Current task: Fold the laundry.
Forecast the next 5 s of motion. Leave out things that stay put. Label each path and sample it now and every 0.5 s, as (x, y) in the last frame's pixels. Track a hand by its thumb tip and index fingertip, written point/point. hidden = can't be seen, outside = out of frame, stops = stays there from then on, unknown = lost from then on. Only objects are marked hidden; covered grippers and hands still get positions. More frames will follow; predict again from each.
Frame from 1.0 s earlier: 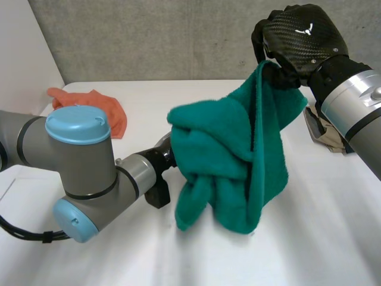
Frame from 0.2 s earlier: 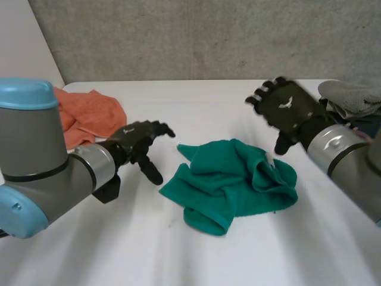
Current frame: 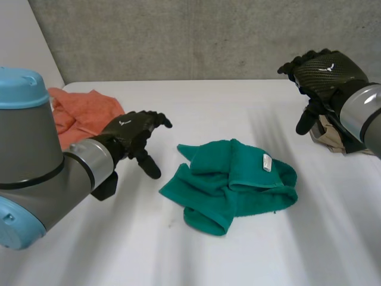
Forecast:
teal green towel: (230, 182) (228, 174) (226, 165) (230, 153) (213, 129) (213, 144) (210, 158) (200, 155) (193, 146) (192, 80) (196, 113)
left robot hand: (157, 175)/(170, 126) (170, 174)/(181, 139) (184, 172)/(191, 151) (182, 166)/(189, 153) (137, 137)/(145, 124) (124, 149)/(135, 133) (123, 158)/(135, 141) (102, 146)/(113, 129) (70, 125)/(83, 109) (77, 81)/(86, 66) (99, 133)/(108, 119)
right robot hand: (300, 131)/(279, 72) (273, 125)/(255, 83) (245, 118)/(231, 94) (246, 100)/(235, 82) (266, 103)/(254, 87) (273, 135)/(247, 103) (243, 147)/(220, 120) (255, 130)/(243, 119) (338, 107)/(323, 93) (315, 68)/(304, 51) (299, 123)/(287, 102)

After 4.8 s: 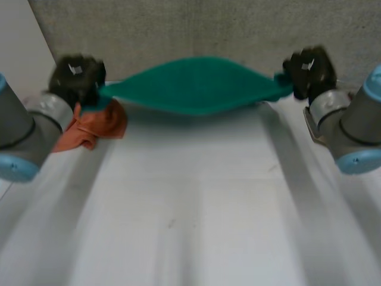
teal green towel: (193, 87) (201, 151) (200, 150) (200, 149) (203, 153) (218, 178) (225, 189) (226, 190) (225, 190) (219, 180) (201, 56)
left robot hand: (95, 101)/(102, 87) (105, 182)/(117, 168) (102, 177)/(114, 163) (99, 180)/(111, 165) (98, 179)/(109, 164) (105, 164)/(115, 153) (111, 158)/(121, 147) (115, 156)/(125, 143) (114, 155)/(124, 143) (110, 164)/(120, 151) (83, 43)/(90, 32)
right robot hand: (294, 91)/(285, 75) (307, 170)/(289, 142) (293, 174)/(269, 161) (300, 165)/(283, 155) (308, 157)/(295, 146) (319, 151)/(303, 131) (318, 174)/(302, 141) (297, 230)/(280, 193) (279, 254)/(261, 223) (301, 187)/(287, 169) outside

